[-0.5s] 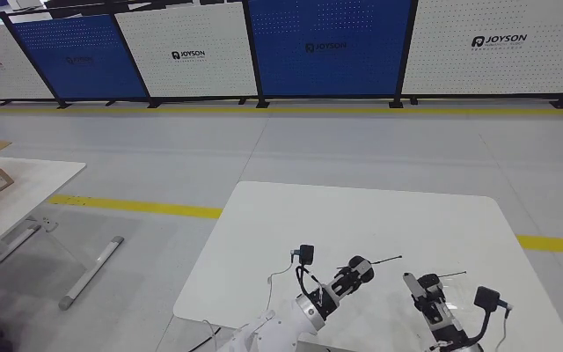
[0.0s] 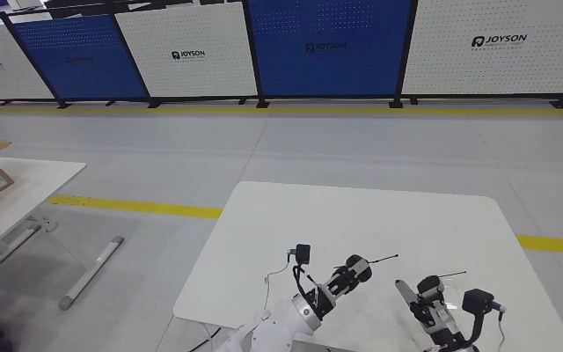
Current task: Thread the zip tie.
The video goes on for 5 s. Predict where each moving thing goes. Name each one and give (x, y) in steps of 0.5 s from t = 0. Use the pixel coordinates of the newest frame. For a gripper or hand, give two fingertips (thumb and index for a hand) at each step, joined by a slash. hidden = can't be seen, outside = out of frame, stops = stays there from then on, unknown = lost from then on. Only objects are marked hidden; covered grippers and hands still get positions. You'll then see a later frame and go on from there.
black zip tie: (366, 262) (370, 266) (374, 269) (378, 272) (381, 272) (380, 271) (381, 274) (385, 279) stops
robot's left gripper: (368, 258)/(368, 258) (372, 262)/(372, 262) (376, 265)/(376, 265) (379, 267)/(379, 267) (381, 269)/(381, 269) (380, 268)/(380, 268) (380, 270)/(381, 269) (385, 275)/(385, 275) stops
robot's right gripper: (396, 282)/(425, 277) (387, 283)/(423, 275) (377, 285)/(414, 277) (373, 281)/(408, 274) (383, 275)/(386, 274) (379, 278)/(390, 274) (379, 279)/(390, 275) (381, 279)/(390, 276) (382, 278)/(387, 276) stops

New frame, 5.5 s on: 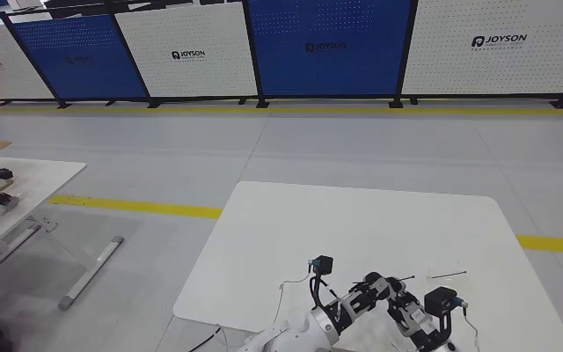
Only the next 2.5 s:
black zip tie: (384, 281) (384, 282) (379, 284) (371, 276) (361, 268) (347, 260)
robot's left gripper: (388, 277)/(388, 277) (390, 278)/(391, 278) (392, 279)/(393, 279) (393, 282)/(393, 282) (370, 259)/(370, 259) (355, 251)/(355, 251)
robot's right gripper: (382, 279)/(382, 279) (380, 280)/(380, 280) (379, 281)/(380, 281) (378, 281)/(379, 281) (389, 279)/(413, 271) (408, 281)/(437, 276)

